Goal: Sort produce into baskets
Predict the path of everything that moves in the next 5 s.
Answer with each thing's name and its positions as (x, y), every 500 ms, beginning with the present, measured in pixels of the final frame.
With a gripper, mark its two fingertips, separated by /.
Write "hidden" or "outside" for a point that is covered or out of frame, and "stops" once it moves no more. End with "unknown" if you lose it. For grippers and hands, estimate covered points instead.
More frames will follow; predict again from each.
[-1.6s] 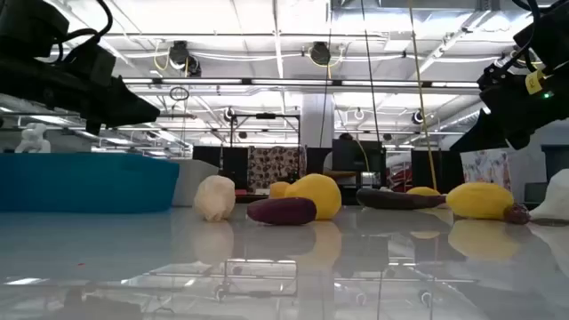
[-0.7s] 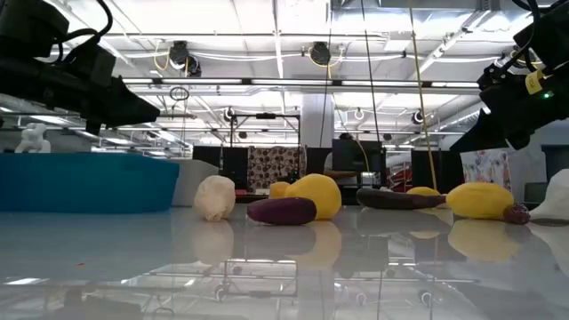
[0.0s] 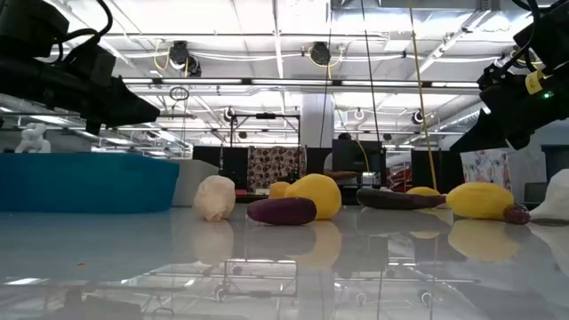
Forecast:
robot's left gripper: (155, 120)/(158, 114) (155, 120)/(158, 114) (155, 120)/(158, 114) (155, 120)/(158, 114) (155, 120)/(158, 114) (157, 116)/(159, 108) (158, 107)/(161, 99) (171, 55)/(173, 49) (188, 55)/(194, 47) stops
robot's right gripper: (451, 153)/(452, 153) (451, 153)/(452, 153) (451, 153)/(452, 153) (451, 153)/(452, 153) (451, 152)/(451, 152) (445, 143)/(445, 143) (425, 62)/(425, 63) (392, 71)/(396, 74) (399, 74)/(404, 85) (446, 137)/(442, 141) (487, 190)/(473, 187)

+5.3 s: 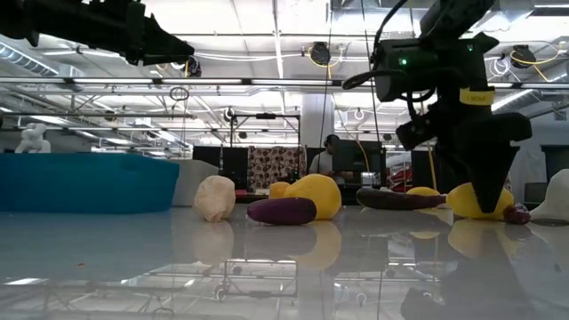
large yellow lemon: (480, 201) (469, 188) (271, 94) hidden hidden hidden hidden hidden hidden hidden hidden
robot's left gripper: (188, 56)/(193, 50) (187, 61)/(192, 57) (151, 74)/(168, 80) (162, 100)/(175, 98) (139, 110)/(157, 113) (144, 115)/(161, 115) (151, 117)/(166, 115) stops
robot's right gripper: (488, 213)/(474, 208) (464, 193)/(460, 192) (257, 91)/(265, 99) (193, 106)/(203, 113) (174, 140)/(187, 144) (184, 133)/(201, 137) (251, 137)/(269, 141) (265, 172)/(287, 173) (266, 176)/(291, 176) (260, 184)/(287, 183) (269, 191)/(295, 187)

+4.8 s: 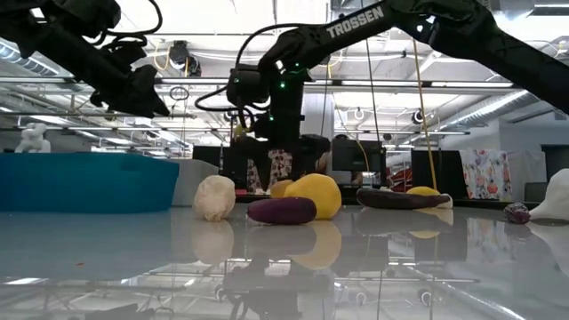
small orange-yellow fruit: (284, 192) (278, 192) (272, 193) (268, 193) (271, 193) (272, 193) (268, 189) (243, 171) hidden hidden hidden
robot's right gripper: (266, 190)/(292, 187) (278, 192)/(299, 188) (270, 182)/(280, 181) (252, 162)/(258, 162) (258, 170)/(283, 168) (255, 197)/(288, 192) (260, 199)/(281, 197) (226, 169)/(245, 172) (206, 142)/(223, 146) (182, 124)/(199, 129) (177, 122)/(202, 130)

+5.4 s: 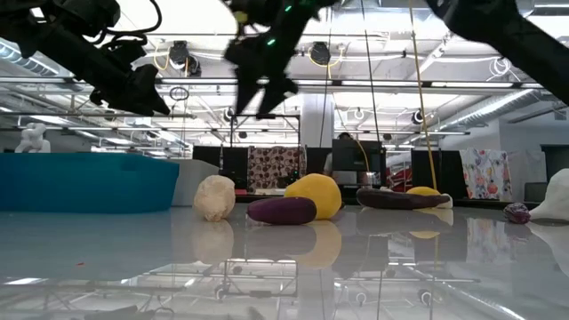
plump yellow lemon: (314, 196) (314, 196) (314, 196) (314, 196) (314, 196) (314, 196) (310, 186) (240, 136) (177, 84) (181, 114) (194, 147)
robot's left gripper: (154, 114)/(169, 111) (154, 114)/(169, 111) (155, 113)/(170, 110) (155, 113)/(170, 110) (156, 113)/(170, 111) (156, 113)/(170, 111) (156, 113)/(170, 111) (156, 112)/(170, 110) (156, 112)/(171, 110) (152, 113)/(167, 113) (141, 115)/(159, 117)
robot's right gripper: (241, 114)/(260, 119) (309, 94)/(316, 105) (322, 107)/(293, 119) (330, 122)/(295, 133) (333, 158)/(293, 167) (336, 195)/(297, 198) (328, 192)/(307, 194) (259, 138)/(247, 136) (174, 85)/(179, 84) (175, 114)/(184, 115) (184, 128)/(199, 136)

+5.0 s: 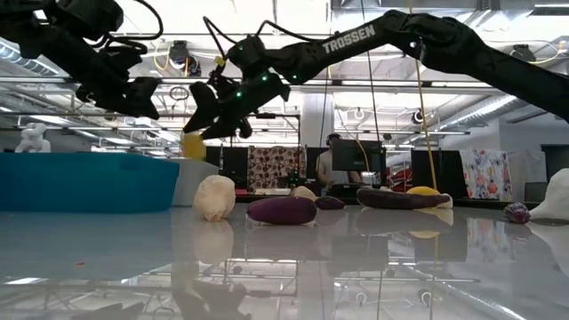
small yellow lemon: (423, 196) (423, 196) (423, 196) (423, 196) (423, 196) (423, 196) (423, 196) (409, 178) (327, 141) (269, 133) (225, 136)
robot's left gripper: (141, 115)/(159, 117) (142, 116)/(160, 117) (146, 116)/(163, 116) (151, 116)/(167, 115) (151, 114)/(168, 113) (151, 117)/(169, 113) (153, 125)/(172, 122) (155, 126)/(172, 126) (152, 123)/(170, 126) (134, 120)/(154, 127) (134, 120)/(153, 127)
robot's right gripper: (184, 129)/(198, 136) (194, 119)/(210, 126) (305, 119)/(312, 127) (369, 133)/(376, 135) (407, 169)/(408, 167) (423, 192)/(423, 191) (429, 206)/(429, 204) (414, 187)/(414, 186) (321, 139)/(327, 141) (221, 113)/(229, 120) (182, 130)/(190, 137)

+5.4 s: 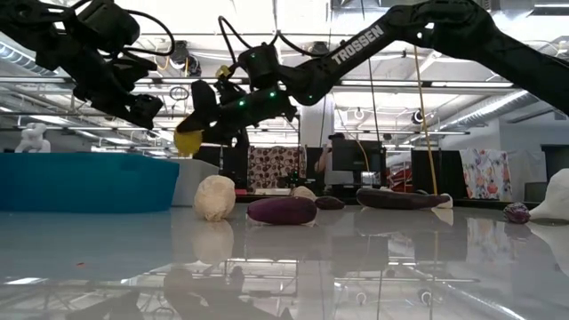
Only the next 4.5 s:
robot's left gripper: (134, 119)/(153, 127) (135, 120)/(154, 128) (157, 122)/(174, 124) (171, 120)/(184, 119) (198, 99)/(204, 86) (208, 84)/(211, 69) (209, 83)/(211, 68) (209, 83)/(211, 69) (208, 84)/(211, 70) (203, 99)/(206, 88)
robot's right gripper: (178, 128)/(191, 138) (173, 118)/(185, 133) (205, 99)/(215, 118) (325, 100)/(335, 122) (509, 39)/(506, 72) outside outside outside outside outside

